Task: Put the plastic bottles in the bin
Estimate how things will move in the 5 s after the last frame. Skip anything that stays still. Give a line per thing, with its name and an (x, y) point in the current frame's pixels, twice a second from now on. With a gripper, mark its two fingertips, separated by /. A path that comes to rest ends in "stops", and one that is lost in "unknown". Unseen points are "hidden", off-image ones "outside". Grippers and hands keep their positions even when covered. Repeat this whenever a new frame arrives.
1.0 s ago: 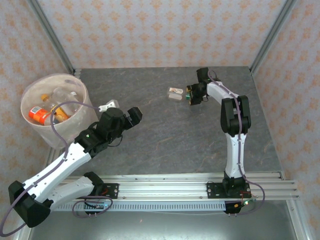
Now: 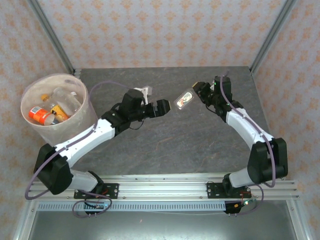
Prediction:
clear bottle with green cap: (186, 98) (183, 102) (183, 104) (183, 104) (161, 95) (125, 81) (105, 82) (88, 88) (71, 94) (74, 95) (76, 95)
robot's left gripper: (155, 108)/(169, 105) (172, 104)/(187, 109) (182, 109)/(191, 113) (184, 109)/(191, 112) (179, 105)/(186, 108) (128, 89)/(139, 88) (80, 87)/(92, 81) (62, 91)/(73, 84) (58, 97)/(73, 86) (57, 93)/(75, 79) (71, 86)/(87, 72)
robot's right gripper: (195, 87)/(198, 90) (189, 91)/(191, 93) (190, 94)/(192, 95) (188, 95)/(193, 98) (195, 88)/(206, 94) (203, 87)/(215, 95) (203, 90)/(216, 99) stops

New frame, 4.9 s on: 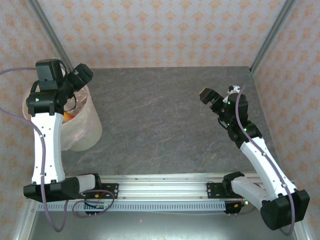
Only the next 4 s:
clear bottle with green cap: (76, 95) (76, 95) (76, 95) (71, 93) (69, 92) (69, 92) (69, 91) (68, 90) (65, 89)
white lined bin: (62, 113) (62, 113) (62, 113) (58, 114) (57, 114) (57, 114) (57, 114) (56, 114) (53, 114)
bottle with orange-red label: hidden (45, 119) hidden (38, 119) (38, 119) (38, 119) (38, 119) (38, 120) (35, 121)
bottle with yellow label and cap: (59, 111) (59, 111) (59, 111) (55, 112) (53, 112) (52, 112) (52, 112) (51, 112) (48, 112)
large clear bottle: (69, 104) (69, 104) (69, 104) (64, 104) (62, 104) (61, 103) (61, 103) (59, 102) (57, 102)
robot's left gripper: (71, 86)/(87, 72) (67, 92)/(83, 77) (71, 86)/(84, 70) (74, 88)/(88, 73) (68, 89)/(84, 74) (104, 86)/(118, 78) (119, 103)/(138, 104) (98, 114)/(116, 114) (98, 112)/(115, 111)
robot's right gripper: (204, 91)/(217, 100) (204, 92)/(217, 101) (203, 93)/(216, 103) (203, 93)/(216, 103) (203, 93)/(216, 103) (207, 92)/(221, 102) (230, 101)/(247, 113) (230, 112)/(246, 122) (219, 111)/(235, 117)

